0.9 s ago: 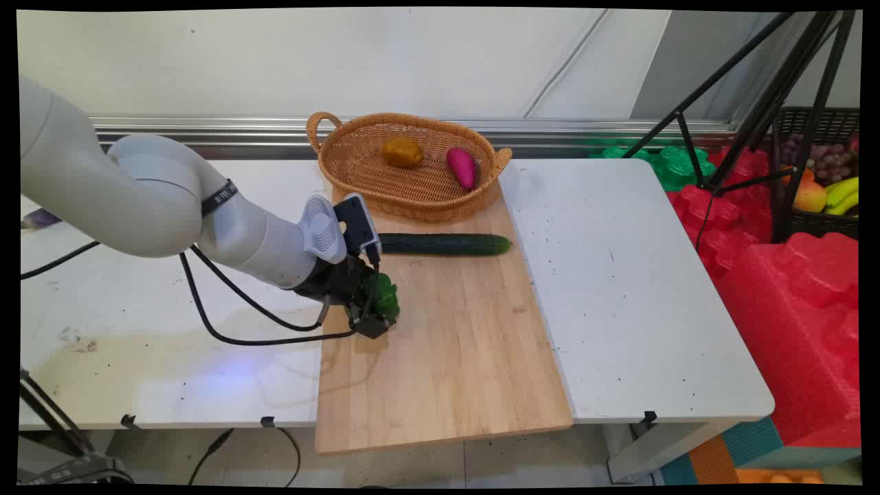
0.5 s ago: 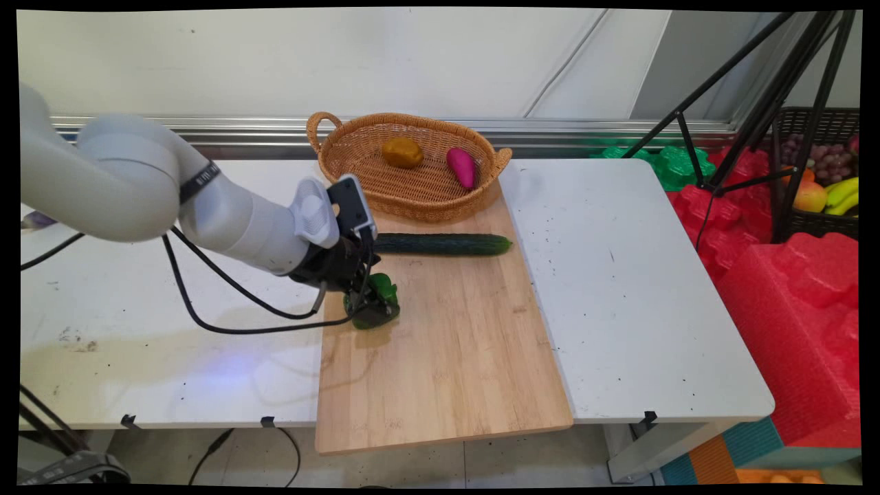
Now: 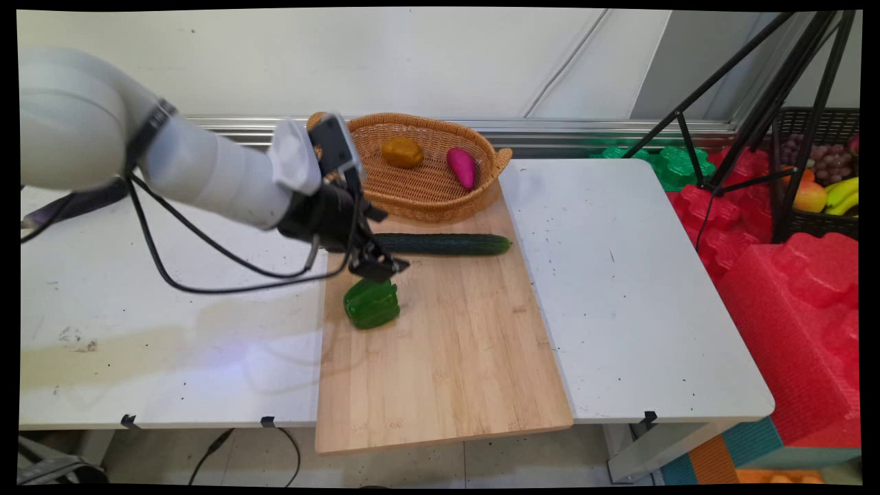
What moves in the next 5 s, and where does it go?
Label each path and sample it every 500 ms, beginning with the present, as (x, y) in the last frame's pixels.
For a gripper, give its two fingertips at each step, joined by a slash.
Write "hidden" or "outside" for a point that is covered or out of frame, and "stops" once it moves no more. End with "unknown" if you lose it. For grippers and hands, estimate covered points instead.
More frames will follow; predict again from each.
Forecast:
black gripper: (404, 267)/(384, 216) (402, 197)/(377, 149) (392, 131)/(364, 88) (388, 113)/(363, 75) (389, 128)/(371, 95) (390, 143)/(378, 116) (395, 157)/(386, 129) (395, 165)/(391, 136) (398, 170)/(394, 141) (400, 168)/(396, 143) (403, 158)/(398, 132)

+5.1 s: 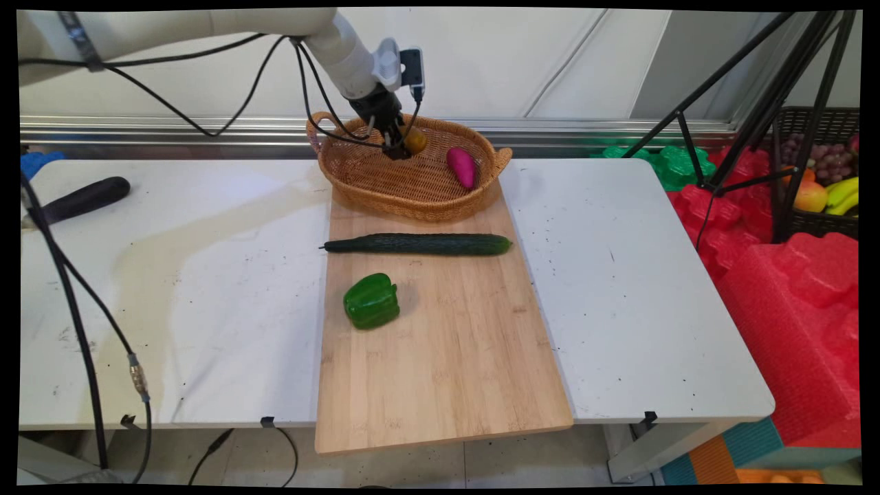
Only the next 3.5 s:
brown potato: (406, 139) (408, 125) (411, 112) (420, 127) (433, 171) (442, 219) (452, 265) (460, 293)
black gripper: (403, 157)/(399, 131) (402, 145)/(398, 117) (407, 136)/(401, 105) (416, 155)/(409, 121) (428, 201)/(422, 164) (438, 249)/(435, 211) (449, 294)/(444, 257) (458, 321)/(451, 285)

